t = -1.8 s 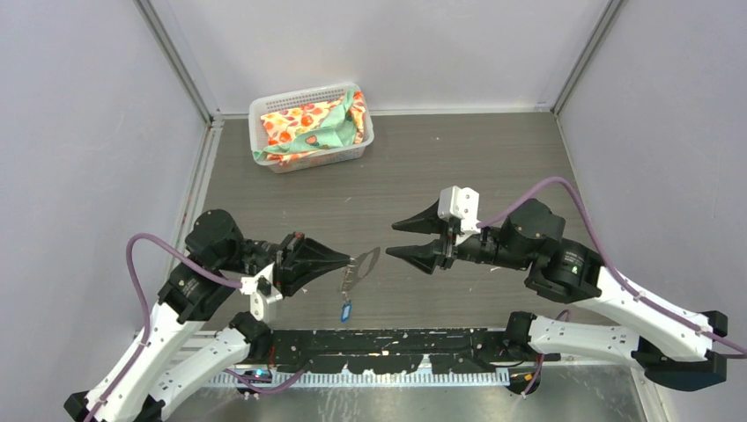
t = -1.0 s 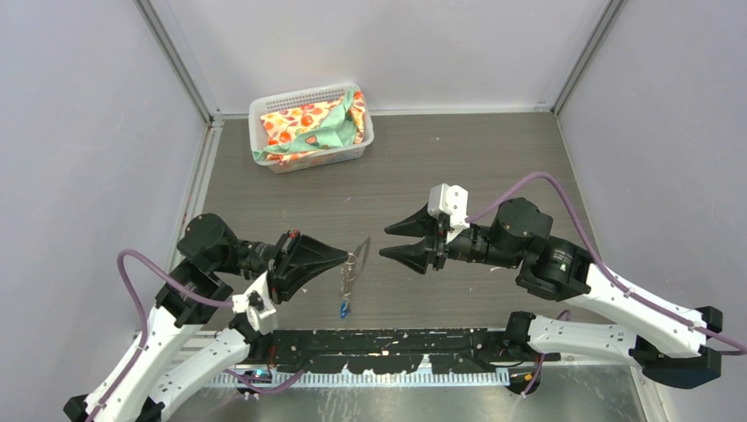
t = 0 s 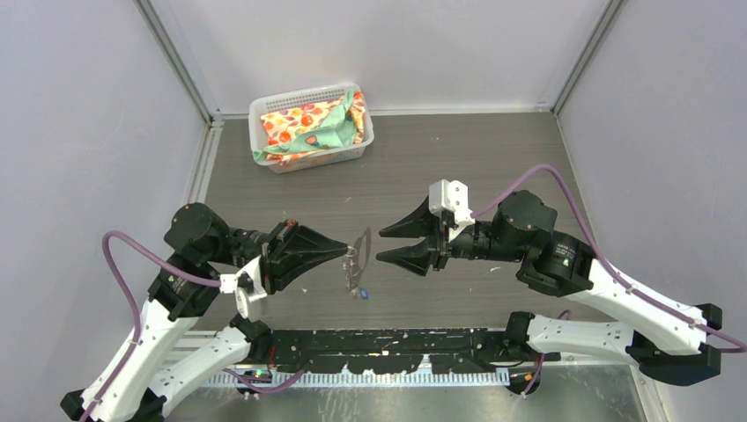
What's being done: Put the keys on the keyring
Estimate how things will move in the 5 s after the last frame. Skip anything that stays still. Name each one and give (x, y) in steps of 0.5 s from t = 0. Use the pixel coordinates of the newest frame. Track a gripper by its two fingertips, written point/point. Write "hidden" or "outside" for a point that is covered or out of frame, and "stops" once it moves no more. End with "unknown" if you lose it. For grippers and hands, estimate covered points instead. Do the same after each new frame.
metal keyring with blue-tagged key: (357, 261) (356, 270) (356, 267) (358, 270) (360, 273) (357, 273) (363, 273) (364, 273) (356, 275) (362, 263) (349, 281)
robot's left gripper: (348, 248)/(348, 248) (352, 246)/(352, 247) (353, 245)/(353, 246) (353, 245)/(353, 246) (354, 236)/(352, 249) (353, 233)/(353, 243) (357, 241)/(356, 249) (356, 252)/(354, 262) (355, 253)/(354, 254) (352, 253)/(352, 254) (347, 261)/(347, 262)
robot's right gripper: (377, 254)/(379, 233) (366, 254)/(367, 233) (360, 260)/(360, 247) (356, 249)/(357, 245) (359, 245)/(359, 245) (366, 245)/(366, 245) (361, 249)/(361, 249) (356, 253)/(356, 253) (354, 256)/(354, 256) (370, 259)/(374, 236) (394, 247)/(399, 226)

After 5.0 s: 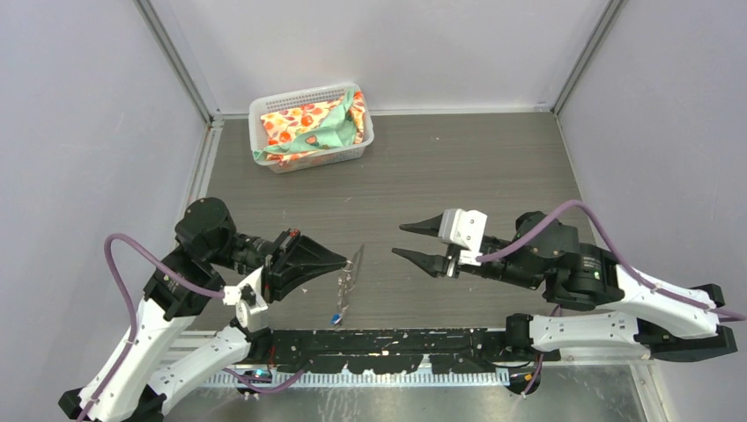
metal keyring with blue-tagged key: (348, 282) (357, 278) (357, 277) (351, 278) (350, 282) (351, 280) (360, 272) (358, 271) (361, 262) (365, 276) (351, 285)
robot's left gripper: (347, 261)/(347, 262) (351, 254)/(351, 255) (353, 251)/(353, 252) (352, 252)/(352, 253) (352, 252)/(352, 252) (352, 253)/(351, 253) (355, 236)/(352, 258) (351, 242)/(350, 257) (356, 247)/(355, 256) (353, 254)/(352, 258) (348, 263)/(348, 264)
robot's right gripper: (393, 247)/(398, 227) (374, 252)/(378, 232) (356, 260)/(358, 247) (358, 261)/(359, 252) (355, 259)/(355, 254) (354, 253)/(354, 253) (358, 250)/(358, 250) (358, 252)/(358, 252) (355, 253)/(355, 253) (351, 253)/(351, 253) (350, 267)/(352, 255)

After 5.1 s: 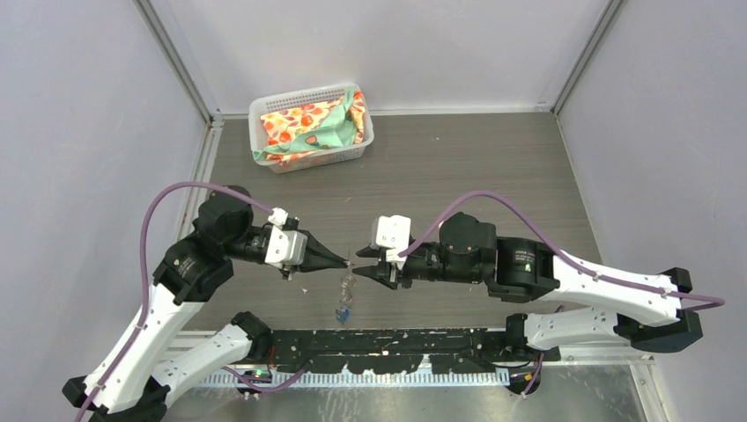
metal keyring with blue-tagged key: (347, 288) (345, 287) (345, 285) (348, 283) (352, 280) (359, 274) (359, 274) (360, 275) (359, 275) (354, 274) (350, 278)
robot's right gripper: (353, 269)/(356, 254) (349, 266)/(350, 252) (351, 265)/(351, 259) (351, 258)/(351, 258) (356, 256)/(356, 256) (360, 255)/(360, 255) (356, 259)/(356, 259) (355, 257)/(355, 257) (353, 257)/(353, 257) (351, 257)/(351, 256) (388, 221)/(406, 199)

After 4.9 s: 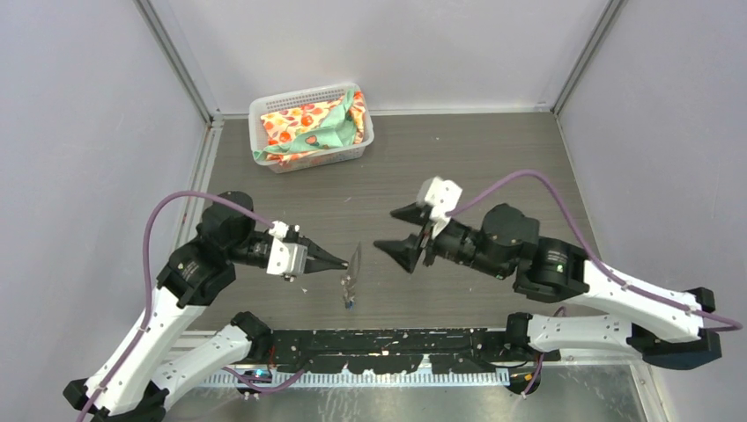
metal keyring with blue-tagged key: (351, 275) (344, 289) (347, 291) stops
robot's left gripper: (348, 265)/(348, 266) (341, 275)/(341, 276) (342, 285)/(342, 285) (347, 281)/(347, 282) stops
robot's right gripper: (375, 240)/(390, 212) (424, 212)/(451, 209) (442, 229)/(464, 232) (443, 238)/(460, 241) (443, 230)/(458, 231) (439, 233)/(451, 233) (445, 233)/(445, 233) (420, 224)/(420, 224) (420, 227)/(442, 224) (432, 236)/(450, 233) (431, 239)/(443, 237)

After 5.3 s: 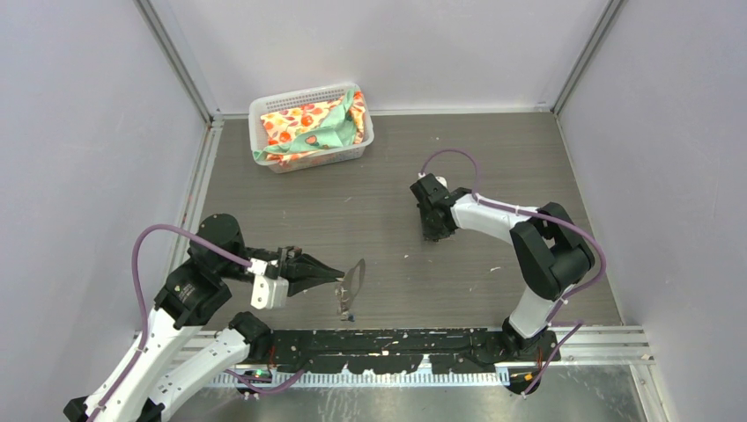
key with yellow tag: hidden hidden (398, 237) hidden hidden (405, 251) hidden hidden hidden hidden hidden
robot's right gripper: (432, 238)/(436, 238) (416, 240)/(416, 240) (393, 236)/(393, 236) (390, 251)/(391, 251) (386, 221)/(417, 211) (398, 260)/(420, 251) (393, 247)/(409, 239) (390, 254)/(404, 247) (389, 252)/(400, 247) (388, 250)/(404, 245) (387, 260)/(403, 257)

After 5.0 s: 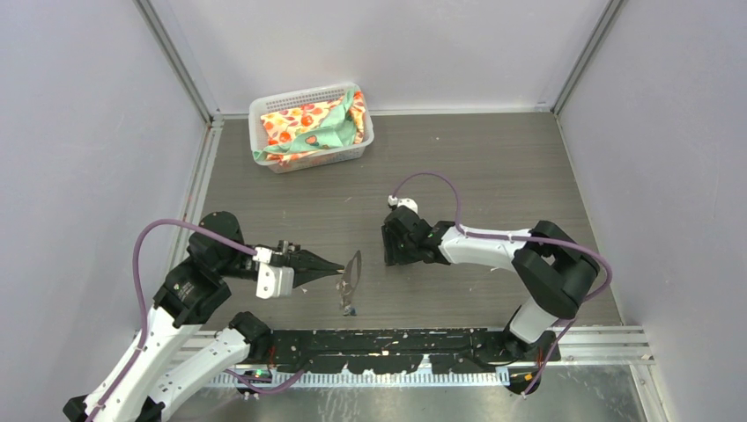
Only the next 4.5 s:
robot's right gripper: (387, 260)/(403, 257) (391, 254)/(404, 251) (392, 249)/(405, 247) (393, 245)/(404, 244) (394, 241)/(401, 240) (396, 240)/(399, 240) (396, 240)/(396, 240) (392, 237)/(392, 237) (390, 256)/(401, 244) (391, 261)/(397, 250)

